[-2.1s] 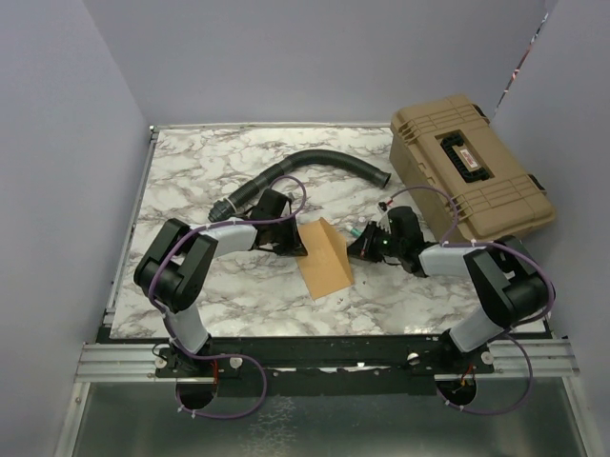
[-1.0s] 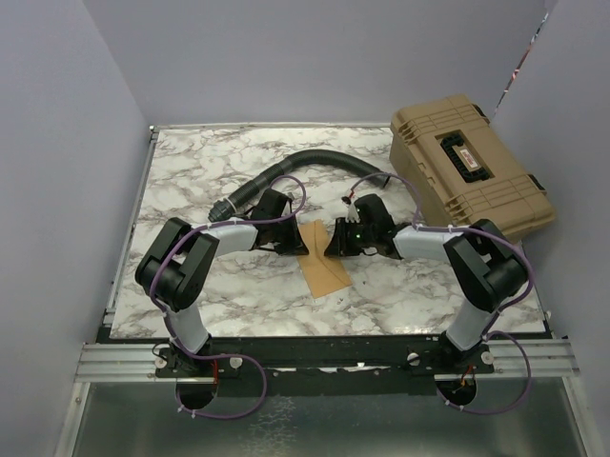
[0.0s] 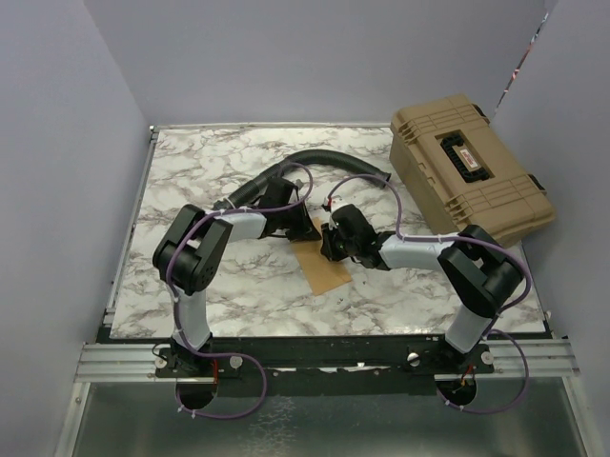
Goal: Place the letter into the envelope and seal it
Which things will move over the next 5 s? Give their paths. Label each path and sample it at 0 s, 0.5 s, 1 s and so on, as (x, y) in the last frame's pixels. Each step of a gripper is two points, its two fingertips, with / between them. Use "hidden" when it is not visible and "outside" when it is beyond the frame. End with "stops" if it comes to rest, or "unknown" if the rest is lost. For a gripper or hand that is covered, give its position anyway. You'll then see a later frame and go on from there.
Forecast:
robot's right gripper: (324, 250)/(327, 249) (325, 249)/(329, 247) (317, 245)/(322, 244) (314, 248)/(321, 245) (317, 254)/(325, 250) (325, 258)/(328, 256) (316, 238)/(318, 237) (309, 245)/(312, 244) (319, 252)/(320, 252) (327, 249)/(327, 249) (313, 239)/(313, 239)

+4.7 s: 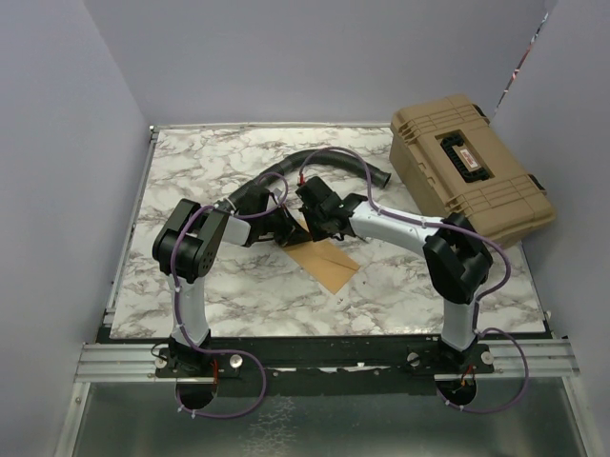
green and white glue stick: (360, 233) (360, 233) hidden hidden (360, 233) (360, 233) hidden hidden hidden (322, 170) (309, 168)
robot's left gripper: (311, 238)/(311, 238) (311, 238)/(311, 238) (311, 238)/(311, 238) (311, 238)/(311, 238) (305, 233)/(312, 227) (260, 214)/(286, 202) (235, 200)/(263, 188) (239, 197)/(266, 186) (244, 192)/(271, 183) (284, 163)/(299, 164) (310, 167)/(314, 169)
robot's right gripper: (315, 235)/(315, 235) (313, 242)/(313, 242) (320, 253)/(320, 253) (328, 259)/(329, 259) (339, 216)/(349, 215) (355, 218)/(370, 216) (358, 239)/(370, 236) (358, 241)/(366, 237) (355, 236)/(357, 235) (318, 181)/(319, 180) (308, 189)/(308, 188)

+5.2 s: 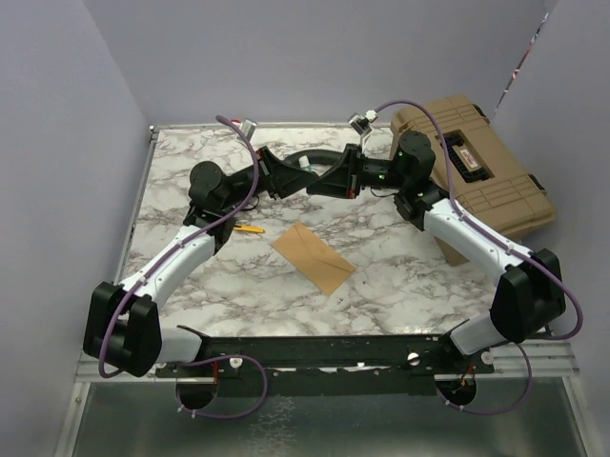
green and white glue stick: (307, 169) (306, 169) (296, 156) (291, 147) (279, 143) (283, 154) (294, 154) (300, 152) (302, 151) (289, 137) (283, 143)
robot's left gripper: (316, 173)/(318, 174) (316, 171)/(317, 171) (302, 147)/(304, 148) (300, 142)/(300, 143) (286, 139)/(288, 138) (285, 151)/(288, 149) (301, 148)/(304, 149) (311, 149)/(312, 151) (311, 148)/(312, 151) (296, 130)/(298, 131) (286, 139)/(289, 137)
robot's right gripper: (308, 190)/(308, 189) (307, 191)/(308, 186) (304, 175)/(303, 175) (295, 167)/(295, 167) (284, 158)/(287, 156) (289, 176)/(305, 164) (313, 171)/(326, 161) (306, 179)/(303, 172) (303, 173)/(302, 172) (295, 150)/(296, 149) (317, 151)/(317, 151)

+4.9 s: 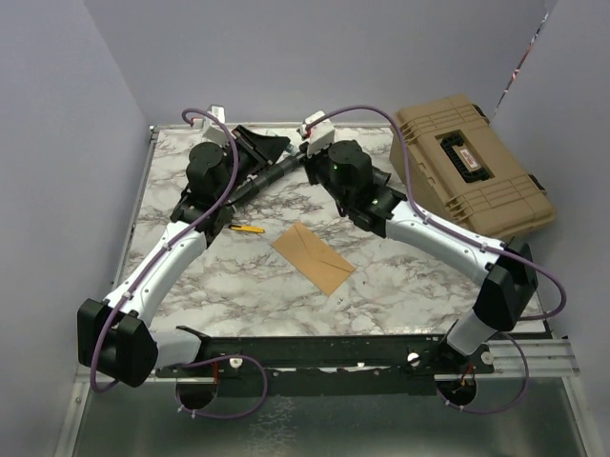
green and white glue stick: (283, 144) (283, 142) (298, 153) (300, 158) (288, 142) (292, 151) (298, 161) hidden (305, 169) (303, 169) (288, 171)
robot's left gripper: (285, 140)/(288, 138) (285, 137)/(288, 136) (304, 149)/(306, 151) (307, 157)/(308, 159) (298, 138)/(300, 140) (297, 146)/(299, 146) (302, 161)/(305, 162) (312, 168)/(314, 171) (312, 171)/(314, 174) (312, 177)/(314, 178) (298, 178)/(301, 179)
robot's right gripper: (304, 150)/(304, 150) (298, 170)/(319, 158) (307, 170)/(314, 166) (302, 178)/(302, 177) (278, 164)/(280, 162) (279, 175)/(297, 164) (309, 169)/(327, 152) (298, 157)/(309, 156) (303, 162)/(305, 162) (303, 159)/(305, 160) (306, 157)/(327, 160)

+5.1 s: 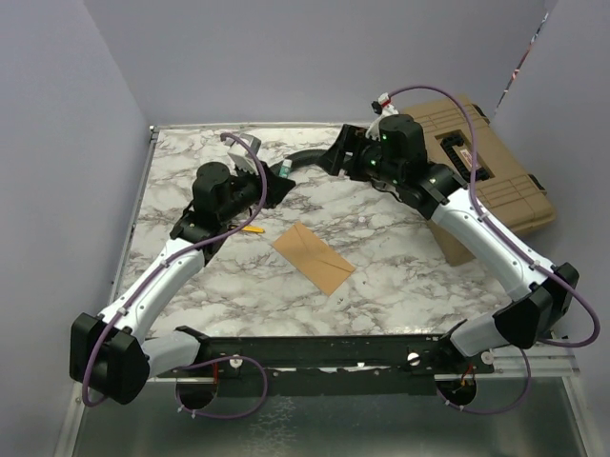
green and white glue stick: (284, 171) (273, 171) (273, 171) (278, 173) (284, 176) (294, 191) (297, 197) (299, 198) (300, 198) (301, 200) (301, 205)
clear glue stick cap: (362, 220) hidden (362, 220) (359, 216) (355, 210) (337, 198) (320, 190) (315, 188) (312, 188) (312, 191) (310, 197)
robot's left gripper: (291, 180)/(294, 181) (280, 179)/(284, 180) (281, 179)/(284, 180) (282, 179)/(285, 180) (284, 178)/(288, 179) (302, 202)/(304, 204) (303, 206)/(305, 209) (305, 204)/(307, 207) (305, 204)/(307, 207) (306, 208)/(308, 212) (307, 211)/(309, 215)
robot's right gripper: (319, 159)/(342, 164) (348, 217)/(371, 218) (355, 223)/(371, 223) (363, 218)/(365, 218) (362, 217)/(364, 217) (336, 190)/(338, 189) (320, 186)/(321, 185) (317, 184)/(318, 184) (312, 184)/(313, 184) (312, 189)/(312, 189) (312, 194)/(313, 194)

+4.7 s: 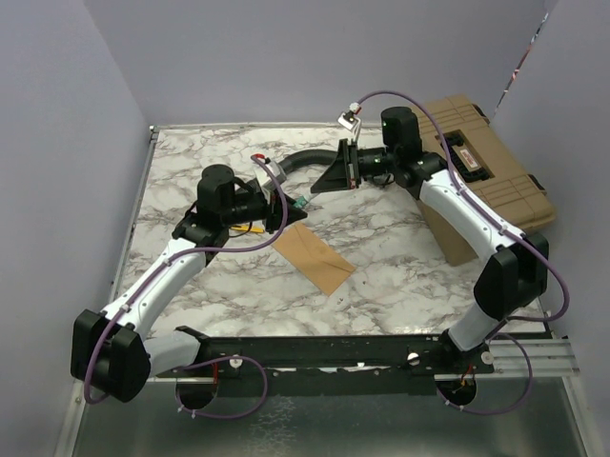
green and white glue stick: (301, 202) (301, 207) (301, 212) (300, 208) (298, 201) (296, 194) (297, 191) hidden hidden hidden (286, 210)
clear glue stick cap: (312, 193) (310, 200) (307, 206) (306, 203) (303, 193) hidden (302, 184) hidden hidden hidden hidden
robot's left gripper: (306, 209)/(308, 213) (307, 212)/(309, 215) (304, 221)/(306, 224) (305, 217)/(306, 220) (304, 209)/(306, 212) (303, 196)/(304, 199) (305, 196)/(307, 200) (297, 204)/(300, 206) (284, 212)/(287, 213) (278, 210)/(290, 211) (269, 185)/(298, 186)
robot's right gripper: (312, 191)/(313, 191) (311, 197)/(312, 197) (307, 207)/(308, 207) (305, 202)/(306, 203) (302, 195)/(303, 195) (299, 180)/(300, 180) (298, 185)/(306, 187) (324, 178)/(340, 180) (342, 197)/(361, 199) (352, 197)/(373, 197) (355, 194)/(377, 195)

